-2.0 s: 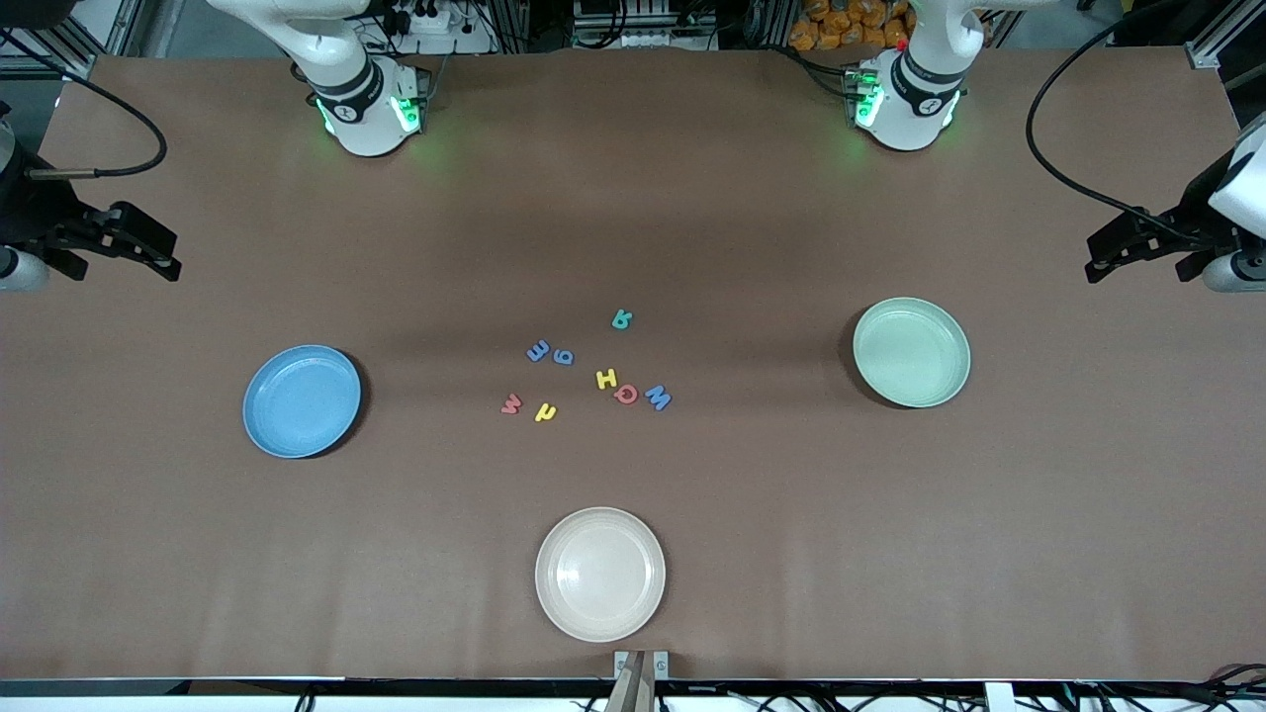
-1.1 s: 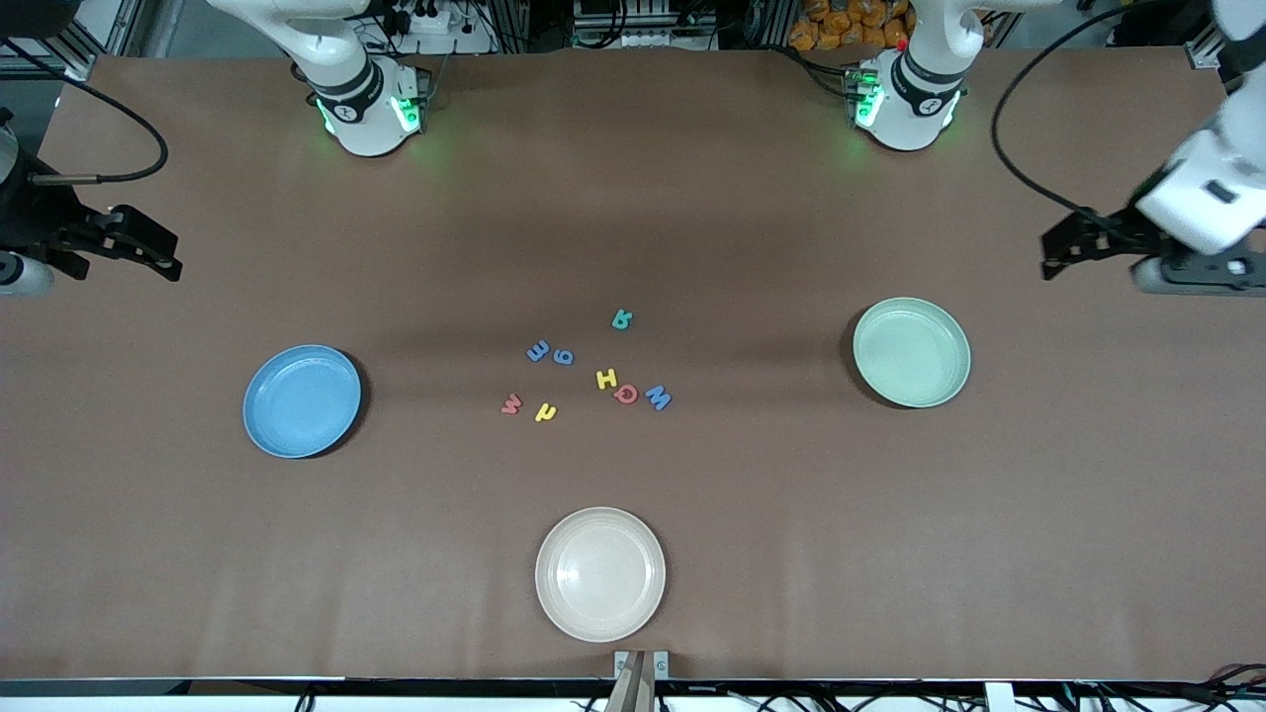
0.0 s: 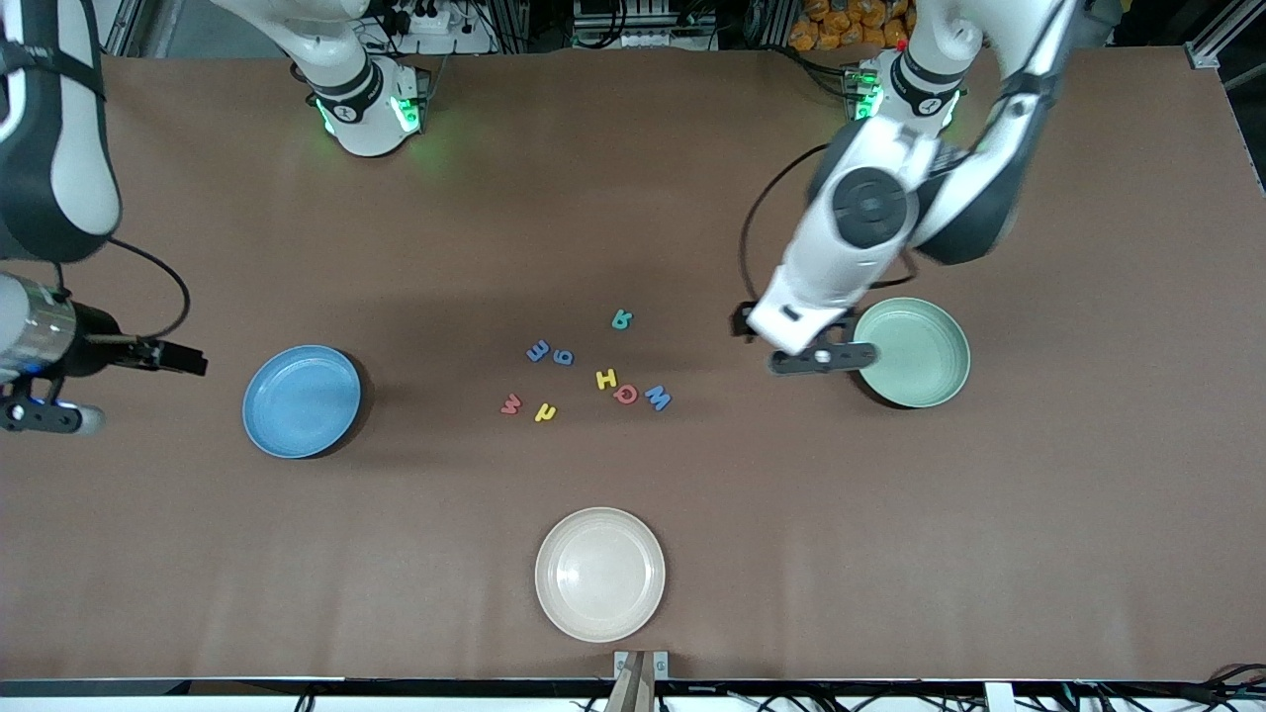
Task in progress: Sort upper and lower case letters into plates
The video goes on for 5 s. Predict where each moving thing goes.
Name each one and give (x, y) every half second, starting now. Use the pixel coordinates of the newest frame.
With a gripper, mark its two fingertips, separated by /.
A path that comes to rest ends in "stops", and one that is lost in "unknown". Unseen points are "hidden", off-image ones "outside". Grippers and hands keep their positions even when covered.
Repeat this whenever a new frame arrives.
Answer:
robot's left gripper: (745, 338)/(806, 332) (661, 390)/(713, 381) (636, 401)/(688, 407) (638, 388)/(678, 420) (642, 379)/(676, 415) (641, 378)/(673, 414) (645, 391)/(661, 409) (647, 389)/(662, 406) (668, 389)/(683, 406) (727, 388)/(743, 406) (836, 367)/(849, 389)
robot's right gripper: (139, 361)/(205, 368) (166, 376)/(228, 386) (238, 397)/(296, 411) (258, 398)/(314, 419) (264, 397)/(319, 420) (264, 397)/(319, 420) (265, 397)/(320, 420) (269, 398)/(324, 421) (298, 401)/(350, 428) (380, 411)/(429, 440) (480, 415)/(527, 439)

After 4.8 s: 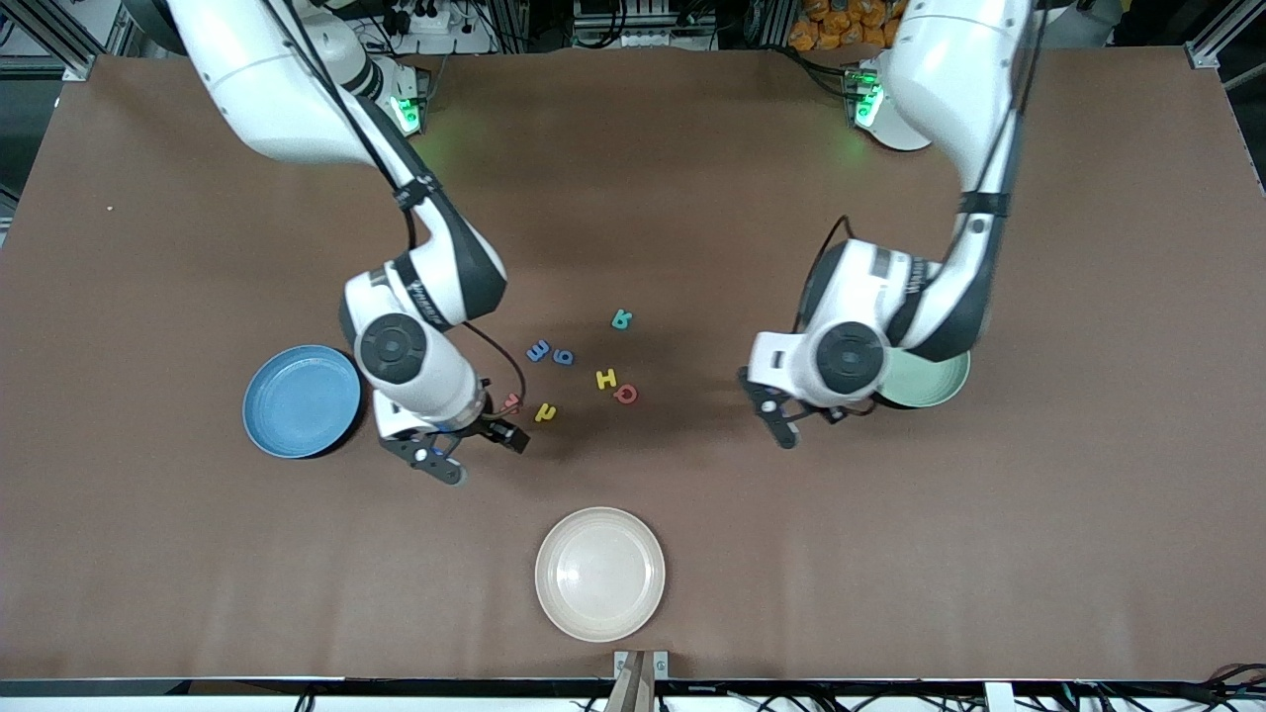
robot's left gripper: (795, 373)/(809, 394) (893, 354)/(904, 375) (904, 328)/(915, 348) (896, 322)/(922, 366) (854, 348)/(893, 386) (802, 367)/(849, 395) (804, 376)/(853, 403) (808, 377)/(857, 404) (803, 377)/(853, 402) (757, 376)/(810, 390) (716, 389)/(770, 400)
robot's right gripper: (465, 418)/(513, 443) (501, 413)/(544, 439) (522, 406)/(565, 432) (529, 408)/(570, 435) (533, 402)/(573, 430) (539, 395)/(580, 421) (532, 396)/(575, 420) (542, 406)/(566, 419) stops

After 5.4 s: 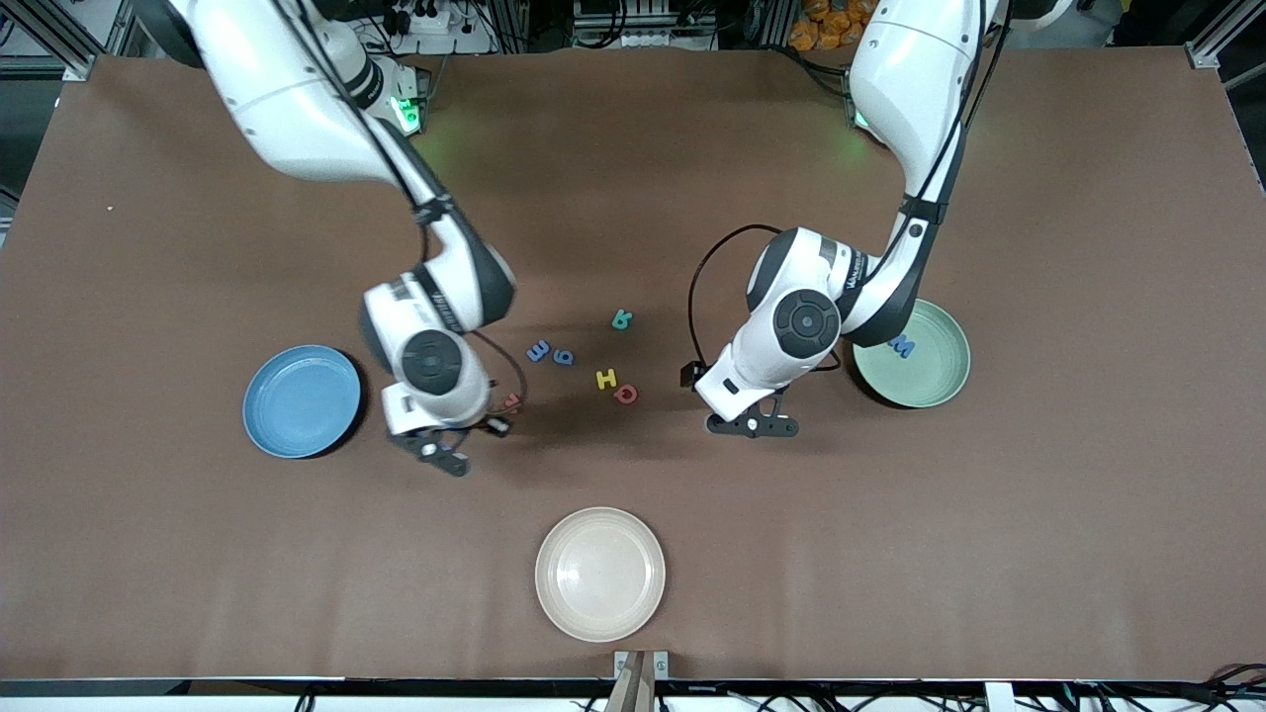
robot's left gripper: (695, 387)/(749, 390) (692, 389)/(746, 388) (665, 379)/(717, 396) (607, 363)/(653, 393) (611, 373)/(644, 412) stops
robot's right gripper: (474, 416)/(487, 423) (452, 413)/(465, 419) (339, 403)/(353, 410) (265, 392)/(292, 406) (260, 386)/(309, 412) (296, 383)/(342, 405) stops

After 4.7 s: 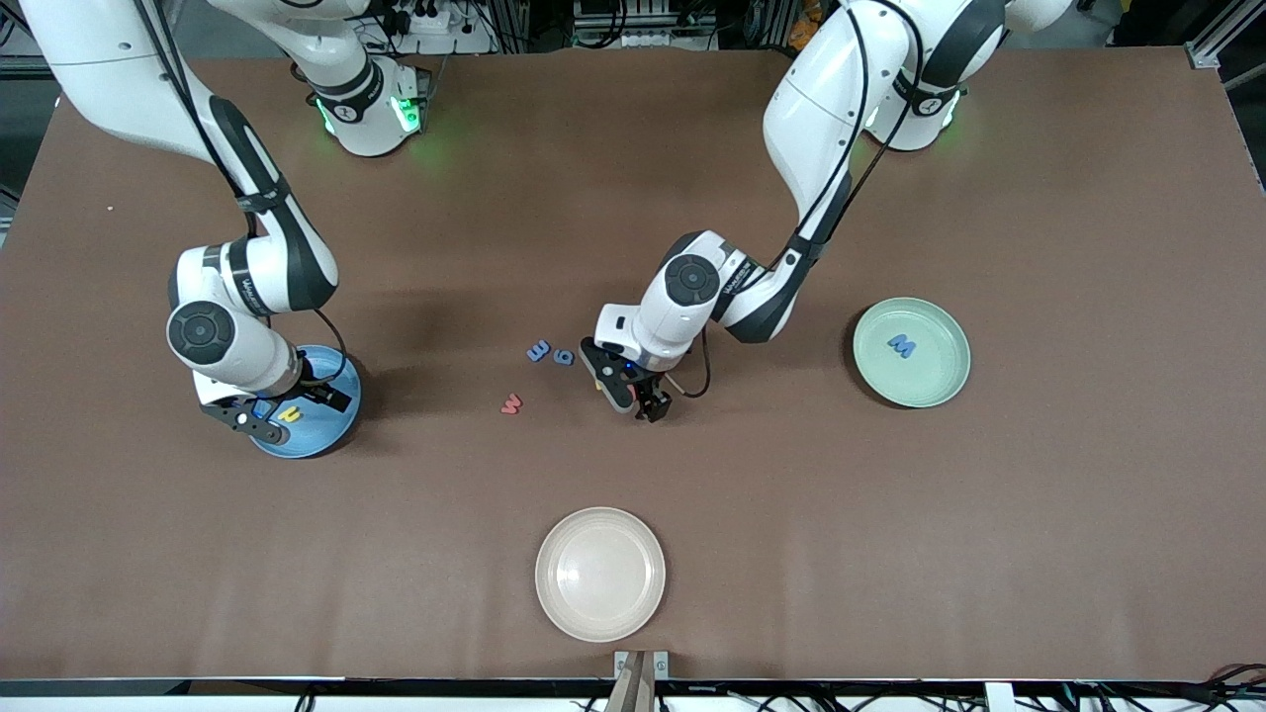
robot's left gripper: (611, 374)/(638, 414) (613, 372)/(641, 413) (614, 375)/(637, 410) (617, 386)/(628, 402) (618, 386)/(628, 402) (657, 383)/(668, 400) (748, 374)/(757, 392) (868, 340)/(877, 359) (911, 324)/(921, 341) (925, 320)/(936, 339) (911, 318)/(937, 361)
robot's right gripper: (295, 381)/(341, 403) (295, 381)/(341, 403) (296, 381)/(342, 403) (296, 381)/(342, 403) (297, 381)/(343, 403) (299, 381)/(345, 403) (328, 381)/(373, 405) (400, 389)/(438, 421) (437, 391)/(464, 434) (495, 368)/(503, 419) (534, 347)/(532, 396)

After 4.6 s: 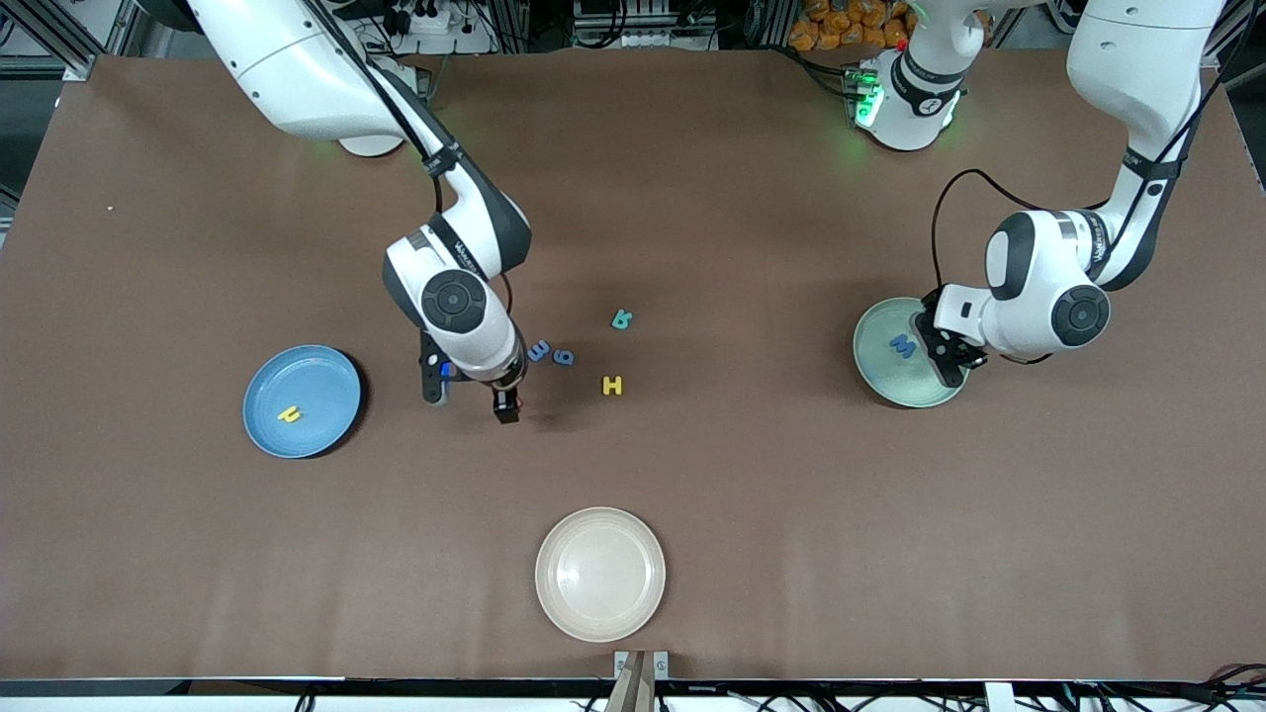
robot's left gripper: (922, 317)/(937, 344) (902, 327)/(931, 370) (849, 362)/(890, 399) (802, 379)/(854, 399) (767, 393)/(821, 398) (744, 397)/(798, 397) stops
robot's right gripper: (509, 357)/(514, 408) (537, 347)/(533, 396) (541, 346)/(535, 394) (541, 346)/(535, 394) (541, 346)/(535, 394) (541, 346)/(535, 394) (537, 335)/(533, 384) (537, 327)/(533, 376) (554, 324)/(553, 372) (555, 330)/(553, 378) (560, 340)/(554, 386)

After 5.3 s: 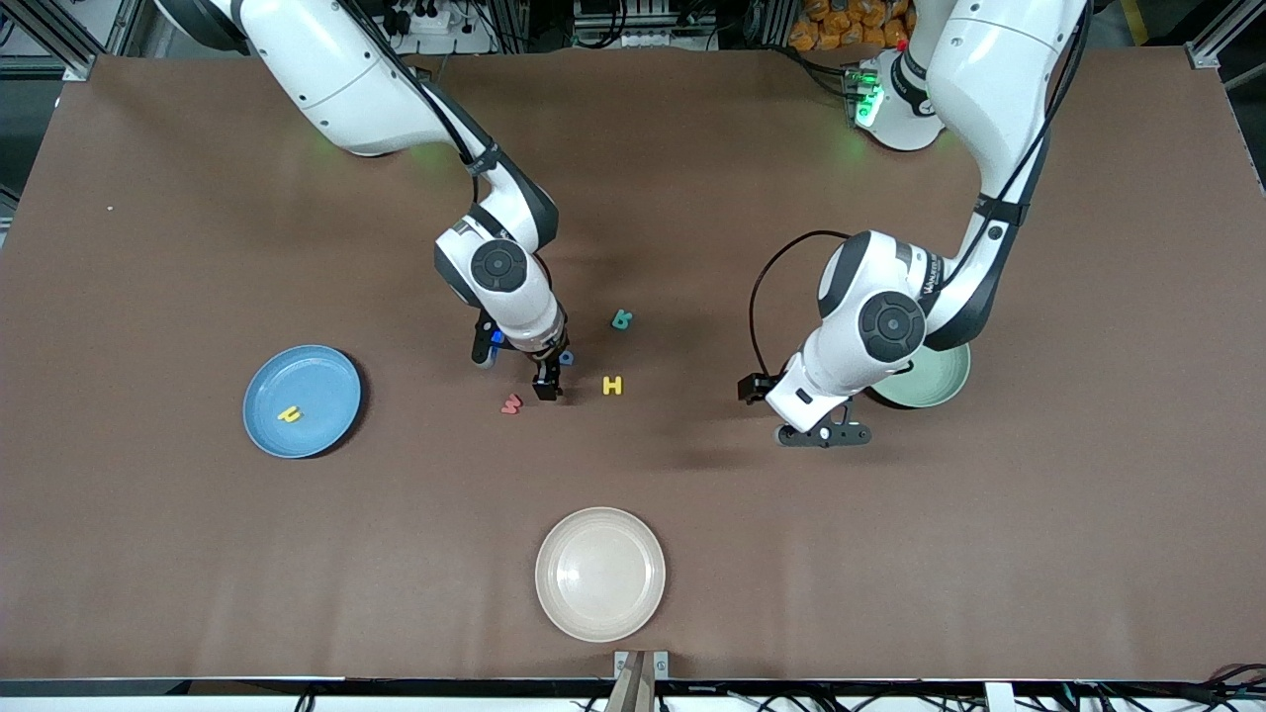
blue letter g: (564, 358) (564, 360) (566, 370) (512, 396) (436, 411) hidden hidden hidden hidden hidden hidden
robot's left gripper: (750, 400)/(804, 400) (750, 400)/(804, 400) (749, 400)/(803, 399) (749, 400)/(803, 399) (737, 393)/(791, 395) (652, 380)/(704, 386) (609, 393)/(658, 412) (607, 363)/(654, 381) (597, 366)/(648, 361) (609, 390)/(659, 378) (593, 384)/(644, 381)
robot's right gripper: (565, 344)/(559, 390) (565, 348)/(560, 389) (565, 367)/(563, 380) (524, 384)/(523, 397) (435, 404)/(436, 419) (371, 370)/(376, 385) (309, 360)/(316, 374) (285, 355)/(297, 381) (288, 345)/(309, 394) stops

